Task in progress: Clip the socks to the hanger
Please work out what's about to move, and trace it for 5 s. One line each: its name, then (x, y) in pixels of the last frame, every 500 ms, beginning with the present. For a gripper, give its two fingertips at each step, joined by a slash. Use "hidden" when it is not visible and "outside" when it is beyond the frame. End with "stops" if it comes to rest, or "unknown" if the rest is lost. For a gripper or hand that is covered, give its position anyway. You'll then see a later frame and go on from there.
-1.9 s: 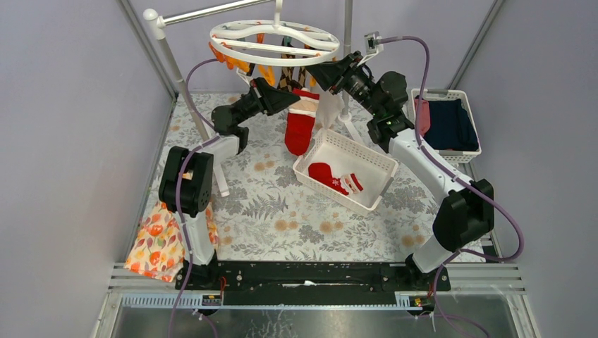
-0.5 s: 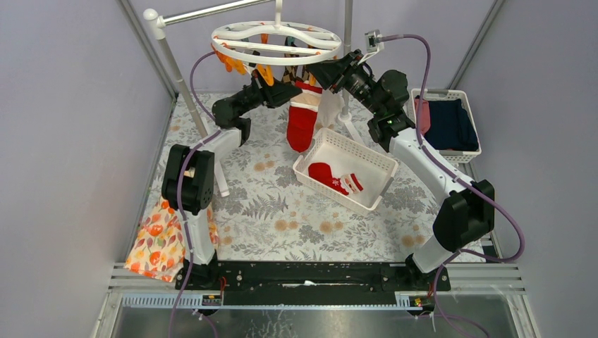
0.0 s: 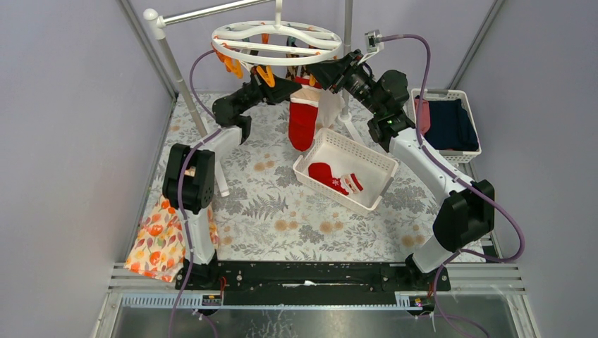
red sock with cream cuff: (304, 114) (303, 111) (303, 109) (310, 107) stops
robot's left gripper: (296, 80)/(296, 80) (295, 77)/(295, 77) (296, 76)/(296, 76) (299, 78)/(292, 76) (294, 109)/(291, 106) (275, 140)/(283, 151) (260, 145)/(276, 153) (262, 145)/(280, 155) (262, 145)/(280, 155) (266, 147)/(284, 159) (286, 138)/(298, 153)
robot's right gripper: (307, 64)/(311, 63) (306, 65)/(311, 63) (303, 66)/(313, 62) (303, 70)/(319, 64) (315, 93)/(333, 83) (331, 132)/(354, 119) (338, 153)/(362, 147) (349, 174)/(360, 173) (347, 180)/(356, 178) (349, 178)/(349, 178) (358, 165)/(358, 165)

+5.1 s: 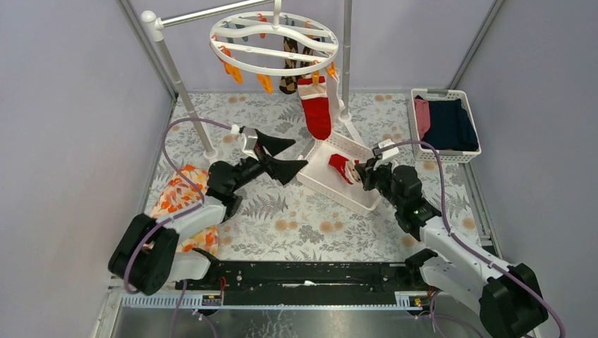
small red Santa sock: (345, 169) (323, 182) (323, 188) (311, 200) (303, 209) (307, 210) (312, 210) (316, 204) (319, 192) stops
robot's left gripper: (294, 140)/(306, 158) (313, 163)/(323, 185) (321, 182)/(324, 200) (319, 195)/(319, 195) (304, 201)/(304, 201) (307, 199)/(307, 199) (308, 200)/(308, 200) (296, 186)/(301, 202) (319, 192)/(328, 210) (313, 182)/(329, 196) (310, 179)/(329, 193)
robot's right gripper: (355, 165)/(355, 165) (333, 179)/(333, 179) (328, 192)/(328, 192) (326, 204)/(331, 179) (324, 207)/(326, 182) (325, 205)/(322, 185) (323, 198)/(323, 197) (324, 197)/(324, 197) (322, 182)/(322, 182) stops

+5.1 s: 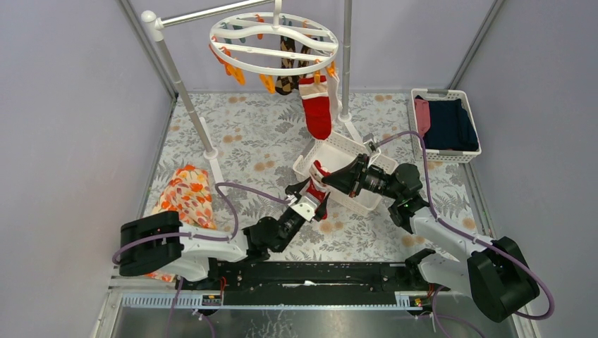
small red Santa sock: (318, 188) (306, 177) (312, 184) (318, 184) (318, 187) (302, 193) (302, 207) (303, 216) (310, 212) (312, 213) (309, 219)
robot's left gripper: (309, 179)/(327, 192) (308, 177)/(319, 183) (303, 178)/(325, 194) (308, 173)/(331, 186) (316, 175)/(317, 175) (300, 174)/(300, 174) (314, 217)/(314, 217) (310, 210)/(310, 210) (301, 187)/(299, 209) (301, 177)/(301, 200) (310, 181)/(309, 194)
robot's right gripper: (322, 178)/(322, 178) (322, 178)/(322, 178) (322, 177)/(322, 177) (322, 176)/(322, 176) (321, 177)/(322, 175) (326, 194)/(330, 171) (326, 208)/(325, 182) (320, 211)/(317, 194) (318, 203)/(318, 203) stops

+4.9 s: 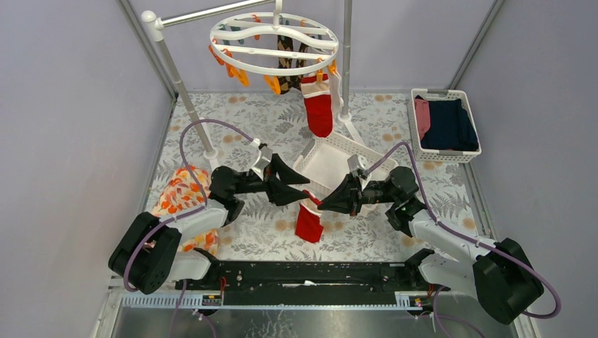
small red Santa sock: (309, 219) (310, 218) (301, 191) (291, 169) (282, 146) (266, 150) (261, 150) stops
robot's left gripper: (309, 180)/(309, 193) (312, 193)/(312, 193) (295, 181)/(295, 181) (284, 148)/(284, 148) (268, 121)/(268, 121) (256, 129)/(256, 129) (253, 132)/(253, 132) (252, 133)/(252, 133) stops
robot's right gripper: (317, 206)/(317, 206) (317, 206)/(317, 206) (319, 189)/(325, 174) (301, 131)/(310, 114) (268, 111)/(287, 96) (245, 102)/(281, 96) (264, 93)/(293, 94) (275, 82)/(303, 81) (260, 82)/(293, 78) (253, 84)/(283, 80) (258, 76)/(285, 74)

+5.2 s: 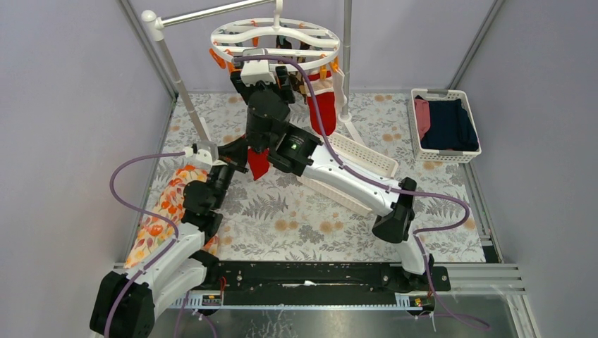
small red Santa sock: (259, 154) (259, 154) (258, 154) (257, 154) (257, 154) (262, 153) (272, 151) (280, 145) (283, 133) (286, 131) (288, 130)
robot's left gripper: (247, 135)/(247, 135) (247, 136)/(247, 136) (247, 136)/(247, 136) (247, 136)/(247, 136) (246, 136)/(246, 136) (246, 136)/(246, 136) (250, 136)/(250, 136) (266, 124)/(266, 124) (272, 112)/(272, 112) (271, 107)/(271, 107) (274, 106)/(274, 106)
robot's right gripper: (258, 75)/(284, 73) (259, 78)/(284, 76) (265, 78)/(286, 77) (267, 83)/(284, 81) (270, 77)/(289, 76) (273, 76)/(284, 75) stops

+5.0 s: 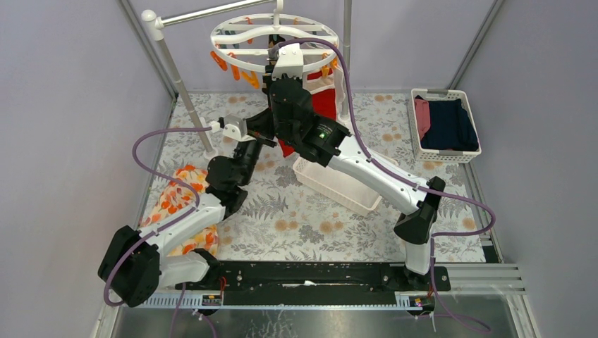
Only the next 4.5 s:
small red Santa sock: (289, 130) (286, 125) (286, 124) (289, 123) (291, 123) (294, 121) stops
robot's left gripper: (273, 106)/(273, 106) (273, 104)/(273, 104) (272, 103)/(272, 103) (273, 101)/(273, 101) (273, 101)/(273, 101) (268, 105)/(280, 108) (256, 134)/(280, 144) (265, 160)/(283, 176) (246, 159)/(266, 173) (238, 159)/(259, 172)
robot's right gripper: (276, 75)/(286, 75) (276, 77)/(286, 77) (275, 77)/(285, 77) (275, 77)/(285, 77) (268, 77)/(290, 77) (273, 90)/(301, 87) (297, 106)/(331, 100) (339, 144)/(372, 135) (356, 140)/(389, 139) (367, 139)/(399, 140)

